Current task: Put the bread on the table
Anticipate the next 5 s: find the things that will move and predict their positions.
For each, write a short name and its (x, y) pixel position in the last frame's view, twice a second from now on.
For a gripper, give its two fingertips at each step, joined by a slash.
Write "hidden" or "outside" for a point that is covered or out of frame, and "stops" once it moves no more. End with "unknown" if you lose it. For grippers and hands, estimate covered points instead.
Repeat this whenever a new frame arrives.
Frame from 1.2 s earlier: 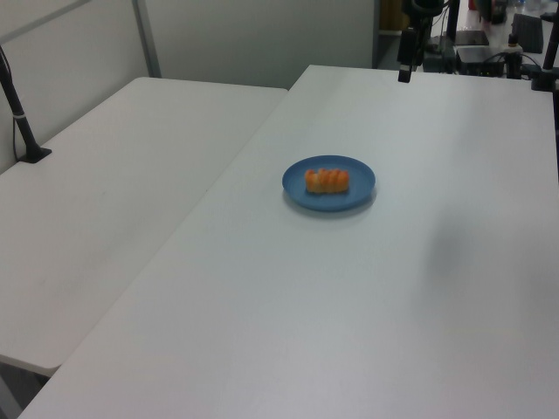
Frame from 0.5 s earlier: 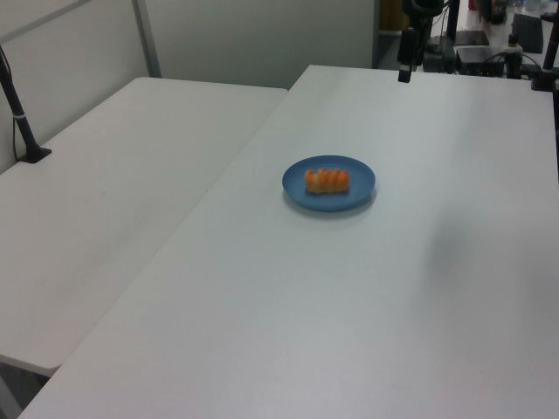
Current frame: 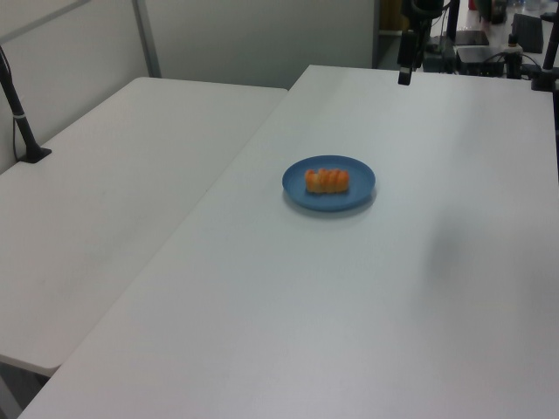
golden bread roll: (327, 181) (327, 181) (327, 181) (327, 181) (327, 181) (326, 181) (325, 181) (324, 163) (333, 127) (351, 94) (366, 84)
gripper: (414, 68)/(403, 84) (395, 87)/(387, 104) (351, 109)/(346, 126) (337, 140)/(332, 158) (331, 165)/(326, 184) (331, 174)/(327, 193) (329, 181)/(327, 191) (325, 164)/(324, 174) (336, 130)/(333, 139) (356, 86)/(352, 95) (369, 87)/(365, 95)

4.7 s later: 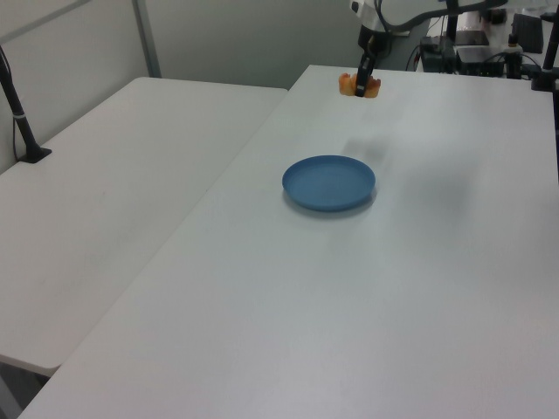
golden bread roll: (360, 86) (370, 83) (364, 96) (364, 104) (365, 105) stops
gripper: (363, 87)/(359, 95) (373, 84)/(370, 92) (367, 97)/(363, 105) (365, 104)/(362, 113) (368, 102)/(364, 113) (370, 98)/(364, 116) (369, 56)/(361, 75) (397, 30)/(384, 45) (443, 32)/(425, 44) (447, 45)/(434, 57) (423, 53)/(414, 65)

